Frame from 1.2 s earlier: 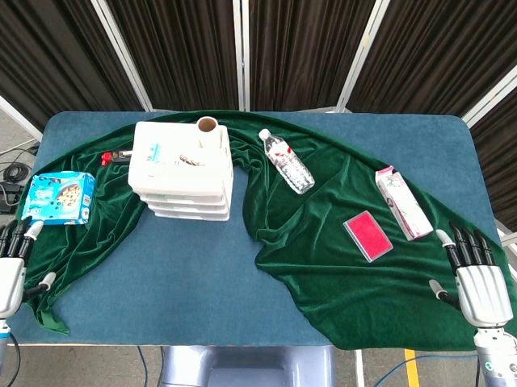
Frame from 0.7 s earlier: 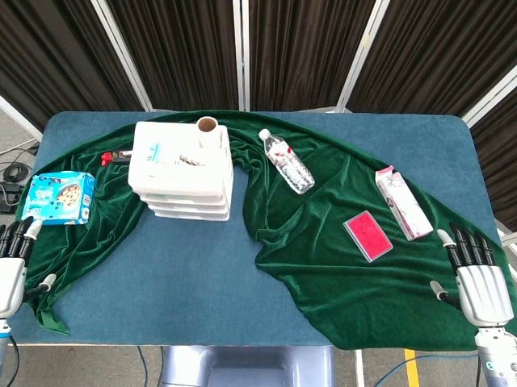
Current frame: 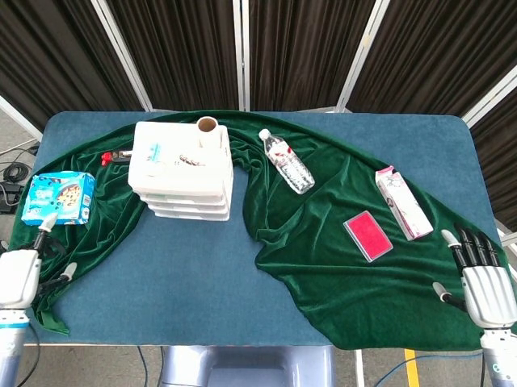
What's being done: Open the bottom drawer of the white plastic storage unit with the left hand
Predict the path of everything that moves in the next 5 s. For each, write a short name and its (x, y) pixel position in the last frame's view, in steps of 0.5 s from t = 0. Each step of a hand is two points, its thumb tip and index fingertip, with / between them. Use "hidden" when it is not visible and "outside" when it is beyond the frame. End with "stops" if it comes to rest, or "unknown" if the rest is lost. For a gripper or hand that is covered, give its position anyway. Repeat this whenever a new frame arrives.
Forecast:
left robot hand: (74, 264)/(56, 214) (115, 250)/(114, 214) (149, 246)/(152, 217) (170, 242)/(173, 218) (182, 241)/(185, 218) (189, 238)/(189, 217) (193, 234)/(190, 216) (197, 234)/(195, 216) (195, 239)/(195, 223) (192, 245)/(204, 233) (186, 245)/(197, 228)
right robot hand: (435, 284)/(443, 231) (440, 284)/(452, 230) (446, 282)/(461, 228) (448, 281)/(464, 227) stops

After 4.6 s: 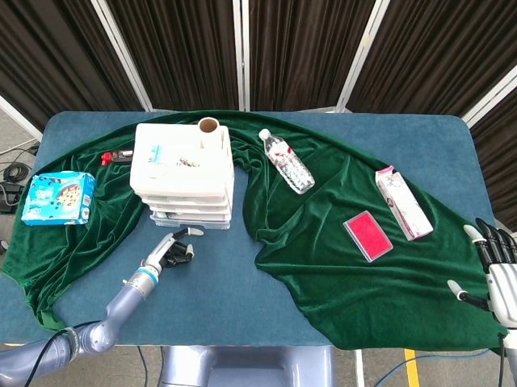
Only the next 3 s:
clear plastic bottom drawer: (192, 202) (192, 202) (192, 202) (192, 203) (192, 211) (191, 223) (189, 229)
left robot hand: (191, 245)/(202, 233) (185, 245)/(196, 227) (177, 239)/(183, 220) (175, 235)/(180, 219) (175, 237)/(183, 230) (173, 244)/(181, 242) (171, 251)/(180, 250)

